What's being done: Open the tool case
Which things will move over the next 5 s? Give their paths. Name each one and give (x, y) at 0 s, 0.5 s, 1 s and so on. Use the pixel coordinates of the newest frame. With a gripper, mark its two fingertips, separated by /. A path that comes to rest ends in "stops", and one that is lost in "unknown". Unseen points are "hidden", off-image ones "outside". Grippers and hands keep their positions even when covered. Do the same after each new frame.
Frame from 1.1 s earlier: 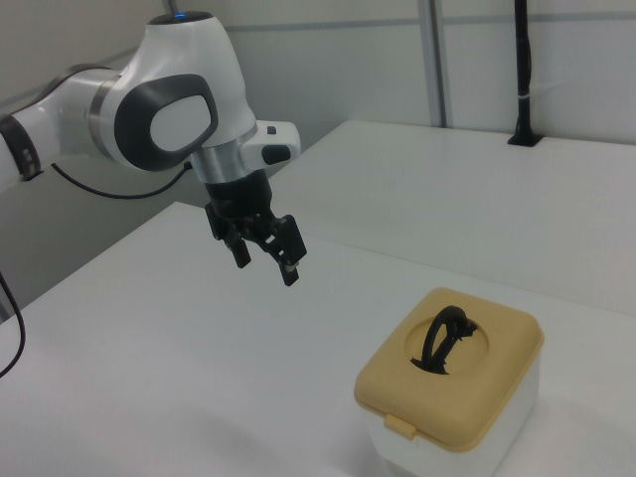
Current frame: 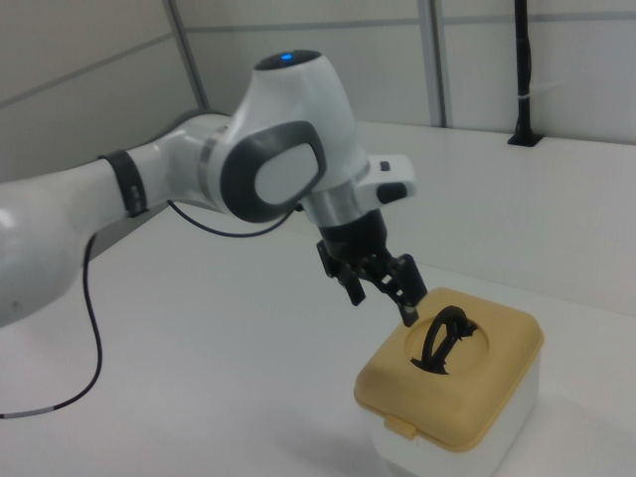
tan lid with black handle: (449, 367) (449, 367) (449, 367) (450, 367) (430, 350) (392, 327) (342, 337) (293, 347) (266, 357) (279, 367) (285, 371)
gripper: (410, 322)/(362, 303) (452, 342)/(398, 327) (468, 343)/(433, 334) (447, 338)/(441, 336) (447, 333)/(441, 331) (382, 290)/(376, 288) (298, 275)/(293, 273) (255, 306)/(250, 305) (267, 339)/(262, 338) (276, 349)/(272, 348) (290, 340)/(271, 335)

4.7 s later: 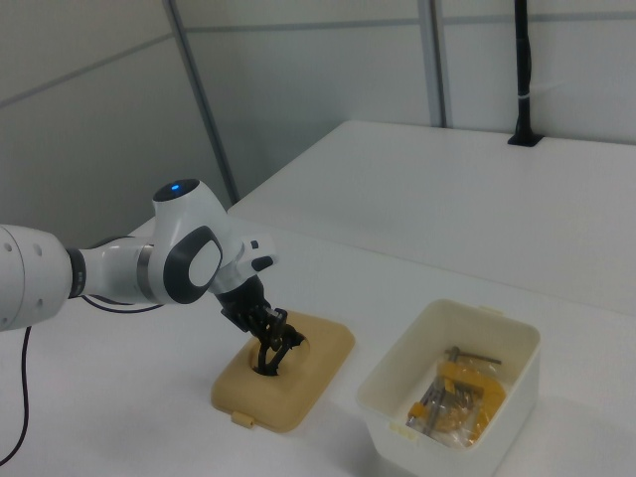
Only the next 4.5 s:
gripper: (279, 348)/(271, 346) (304, 319)/(276, 311) (329, 287)/(291, 273) (315, 284)/(273, 269) (312, 293)/(264, 275) (308, 291)/(260, 273) (308, 291)/(260, 273) (309, 291)/(261, 272) (308, 286)/(260, 268) (307, 285)/(259, 267)

